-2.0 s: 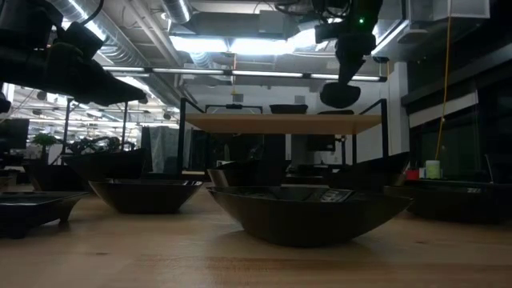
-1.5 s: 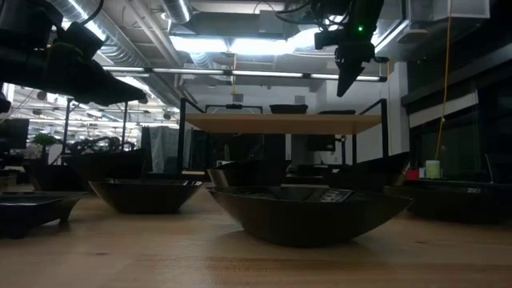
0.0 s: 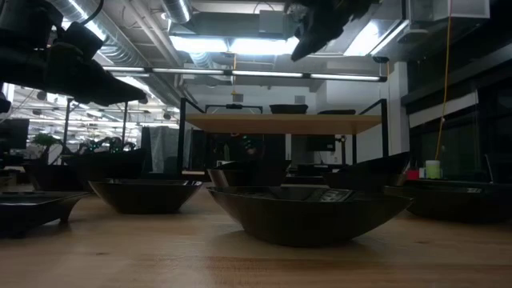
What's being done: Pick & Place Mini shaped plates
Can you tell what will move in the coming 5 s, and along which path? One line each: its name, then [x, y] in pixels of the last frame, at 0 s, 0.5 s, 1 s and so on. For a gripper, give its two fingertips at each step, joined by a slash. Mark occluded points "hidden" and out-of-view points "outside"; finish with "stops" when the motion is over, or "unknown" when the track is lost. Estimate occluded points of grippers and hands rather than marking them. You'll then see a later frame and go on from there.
robot's right gripper: [295, 59]/[292, 61] [293, 69]/[287, 73] [296, 73]/[284, 81] [298, 65]/[284, 76] [305, 51]/[288, 65] [312, 36]/[291, 52] [335, 48]/[303, 63] [297, 103]/[273, 99] [285, 111]/[265, 105] [286, 111]/[266, 105] [272, 145]/[254, 134]

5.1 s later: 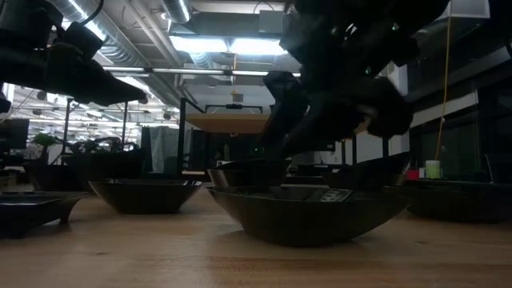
small black oval bowl: [254, 175] [254, 175] [254, 175] [250, 174] [235, 138] [250, 79] [287, 78] [323, 76] [336, 101] [337, 106] [337, 110]
robot's right gripper: [269, 150]/[254, 139] [271, 156]/[264, 151] [268, 164]/[264, 160] [264, 160]/[263, 159] [250, 115]/[250, 115] [262, 66]/[262, 66] [298, 63]/[298, 63] [325, 74]/[325, 74] [335, 98]/[335, 98] [334, 98]/[336, 96] [338, 100]/[340, 97]

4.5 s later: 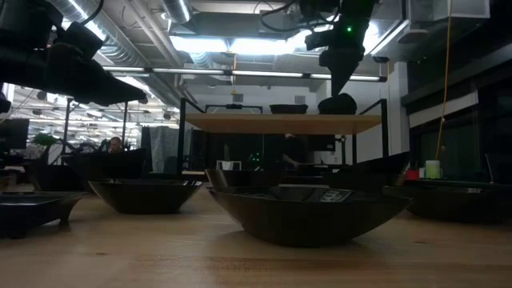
small black oval bowl: [337, 106] [337, 110] [337, 115] stops
robot's right gripper: [334, 98]/[336, 96] [338, 100]/[340, 97] [331, 99]/[331, 99] [297, 71]/[296, 71] [289, 26]/[282, 30] [287, 43]/[271, 54] [298, 37]/[271, 49] [296, 59]/[269, 69] [264, 155]/[247, 151] [246, 160]/[233, 154] [252, 167]/[241, 162]

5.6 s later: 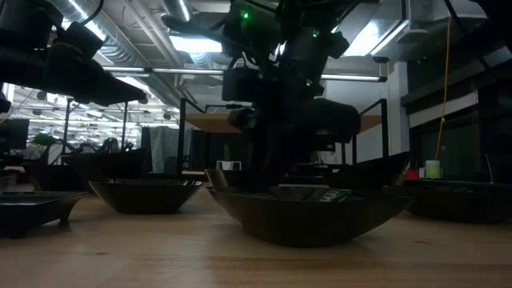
small black faceted dish: [245, 183] [251, 181] [251, 153] [239, 95] [235, 55] [263, 78] [284, 90] [288, 96] [285, 112] stops
robot's right gripper: [253, 189]/[245, 184] [257, 180]/[256, 180] [254, 140]/[253, 140] [248, 62]/[248, 62] [234, 39]/[234, 39] [265, 79]/[265, 79] [285, 90]/[285, 90] [289, 92]/[289, 92] [289, 92]/[289, 92] [277, 81]/[277, 83] [266, 68]/[266, 71]

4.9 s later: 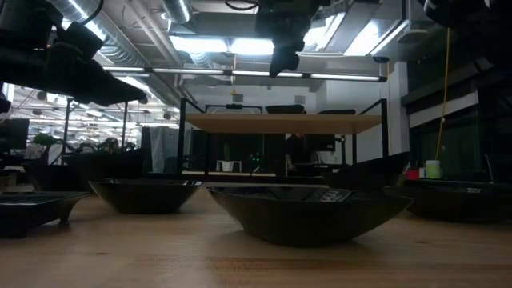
robot's right gripper: [271, 75]/[271, 78] [253, 52]/[252, 55] [247, 32]/[243, 36] [263, 94]/[259, 98] [274, 67]/[270, 71] [300, 87]/[300, 88] [311, 124]/[307, 125] [302, 115]/[298, 117] [303, 114]/[285, 115] [294, 112]/[277, 109] [296, 177]/[275, 169]

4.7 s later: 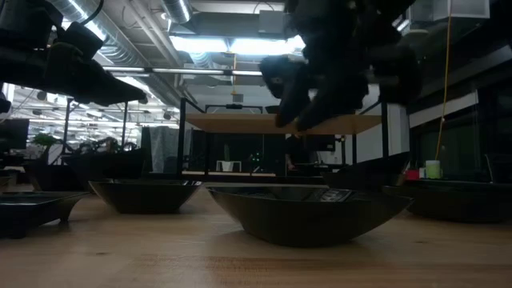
small black square dish: hidden hidden hidden hidden hidden [265, 163] [261, 98] [253, 69] [228, 53] [230, 63] [236, 84]
robot's right gripper: [291, 132]/[272, 127] [299, 176]/[276, 167] [289, 188]/[268, 176] [291, 204]/[270, 192] [278, 196]/[274, 194] [281, 148]/[280, 148] [280, 87]/[279, 87] [276, 50]/[276, 50] [239, 50]/[239, 50] [237, 64]/[237, 64] [245, 90]/[245, 90]

